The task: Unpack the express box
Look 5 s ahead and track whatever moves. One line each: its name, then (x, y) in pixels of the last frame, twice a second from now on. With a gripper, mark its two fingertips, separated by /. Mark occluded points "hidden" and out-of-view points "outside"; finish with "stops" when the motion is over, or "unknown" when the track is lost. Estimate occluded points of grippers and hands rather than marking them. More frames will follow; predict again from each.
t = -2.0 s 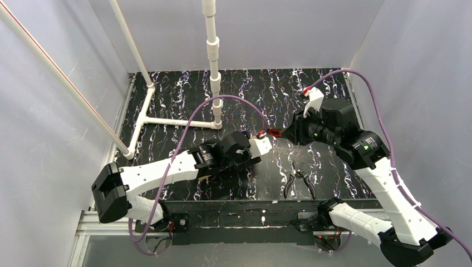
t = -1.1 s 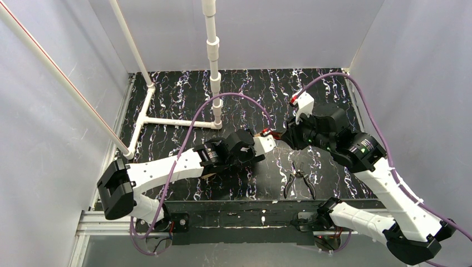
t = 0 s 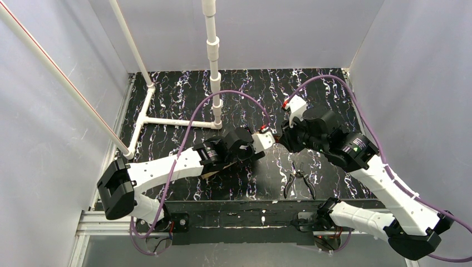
red utility knife: (278, 139) (278, 139) (277, 140) (277, 142) (277, 144) (279, 145) (284, 134) stops
robot's left gripper: (247, 138)/(252, 151) (247, 138)/(252, 150) (245, 137)/(251, 149) (242, 137)/(249, 149) (243, 137)/(249, 149) (243, 138)/(250, 150) (242, 137)/(250, 151) (239, 137)/(250, 154) (238, 137)/(249, 147) (242, 133)/(259, 142) (240, 138)/(259, 149)
robot's right gripper: (280, 140)/(284, 137) (280, 141)/(284, 137) (279, 140)/(283, 137) (278, 144)/(283, 141) (279, 146)/(284, 143) (281, 147)/(286, 144) (290, 135)/(295, 133) stops

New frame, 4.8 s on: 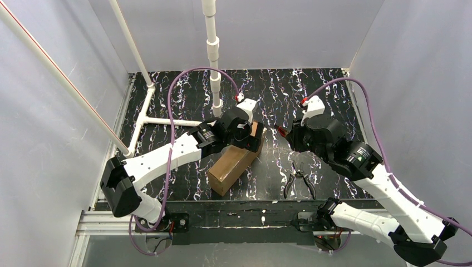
brown cardboard box: (236, 159) (237, 159) (243, 161) (249, 164) (250, 161) (247, 152) (244, 158) (243, 161) (243, 161) (243, 160) (245, 158)
red utility knife: (287, 134) (288, 134) (288, 133) (289, 133) (290, 133) (287, 133) (283, 133) (278, 135) (270, 134) (261, 129) (250, 120)
robot's left gripper: (242, 134)/(261, 142) (237, 141)/(254, 152) (238, 142)/(250, 147) (242, 147)/(253, 145) (230, 155)/(237, 147) (228, 151)/(233, 141) (214, 165)/(227, 150) (193, 155)/(210, 145) (200, 148)/(215, 140) (207, 145)/(217, 141) (213, 150)/(222, 145)
robot's right gripper: (287, 136)/(293, 134) (289, 135)/(294, 134) (290, 134)/(295, 133) (291, 134)/(297, 132) (291, 134)/(296, 133) (286, 133)/(292, 132) (283, 133)/(288, 131) (278, 135)/(283, 133) (268, 138)/(272, 136) (262, 139)/(267, 137) (249, 127)/(253, 125)

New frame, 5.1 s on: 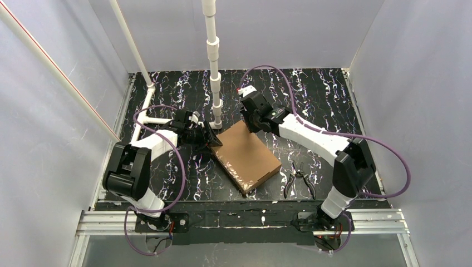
red utility knife: (247, 118) hidden (235, 145) (235, 145) (234, 145) (233, 145) (233, 144) (234, 145) (232, 145) (230, 145) (222, 146)
robot's left gripper: (213, 151)/(222, 145) (204, 146)/(219, 141) (206, 140)/(218, 135) (208, 144)/(218, 139) (204, 152)/(216, 144) (209, 155)/(220, 148) (210, 158)/(220, 151) (212, 156)/(221, 149) (211, 149)/(220, 143) (210, 149)/(217, 143) (209, 144)/(216, 140)
robot's right gripper: (249, 126)/(253, 124) (258, 113)/(263, 111) (269, 129)/(274, 127) (231, 152)/(236, 148) (231, 150)/(236, 147) (231, 148)/(235, 145) (232, 147)/(236, 143) (231, 144)/(236, 141) (234, 146)/(238, 143) (229, 145)/(234, 141) (228, 145)/(232, 141)

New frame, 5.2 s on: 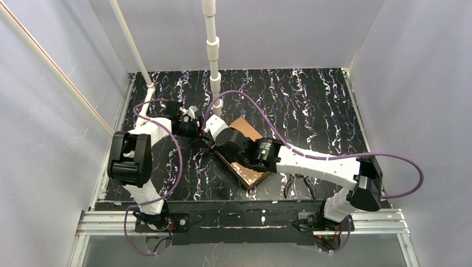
red utility knife: (220, 147) hidden hidden hidden hidden hidden hidden hidden hidden hidden (257, 142)
robot's left gripper: (210, 146)/(216, 142) (210, 146)/(217, 141) (207, 146)/(216, 140) (206, 145)/(215, 139) (208, 143)/(215, 137) (208, 145)/(215, 140) (208, 145)/(214, 140) (210, 144)/(214, 140) (211, 143)/(215, 140) (204, 140)/(213, 134) (199, 130)/(209, 129)
robot's right gripper: (223, 150)/(226, 146) (221, 151)/(225, 147) (219, 146)/(223, 142) (219, 144)/(222, 141) (217, 144)/(221, 140) (217, 144)/(221, 141) (217, 146)/(221, 142) (217, 146)/(221, 143) (224, 153)/(228, 149) (227, 149)/(231, 145) (254, 145)/(257, 142)

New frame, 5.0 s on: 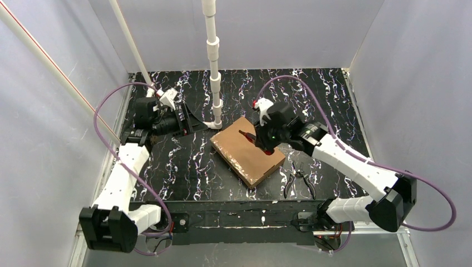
red utility knife: (257, 142) (238, 164) (235, 174) (234, 175) (235, 168) (232, 154) (230, 143) (233, 137) (236, 133) (248, 134) (264, 136)
robot's left gripper: (197, 129)/(207, 128) (223, 152)/(227, 157) (232, 172)/(232, 176) (232, 176)/(231, 178) (232, 173)/(233, 174) (232, 154)/(233, 154) (234, 140)/(234, 140) (236, 135)/(237, 135) (235, 134)/(236, 135) (201, 138)/(215, 133) (199, 148)/(215, 141)
robot's right gripper: (255, 144)/(259, 142) (240, 165)/(241, 162) (237, 175)/(237, 172) (235, 175)/(235, 172) (231, 165)/(235, 157) (238, 136)/(244, 135) (237, 127)/(237, 127) (234, 125)/(234, 126) (237, 125)/(236, 125) (260, 124)/(264, 124) (263, 129)/(268, 128)

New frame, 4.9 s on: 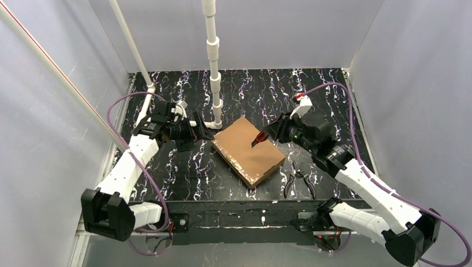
red utility knife: (264, 136) (256, 144) (241, 146) (226, 141) (219, 136) (214, 134) stops
robot's left gripper: (198, 146)/(214, 139) (203, 150)/(218, 145) (208, 146)/(219, 140) (211, 142)/(219, 137) stops
robot's right gripper: (265, 127)/(269, 126) (258, 134)/(262, 133) (233, 147)/(237, 144) (219, 137)/(223, 134) (214, 131)/(218, 128) (210, 129)/(214, 126) stops

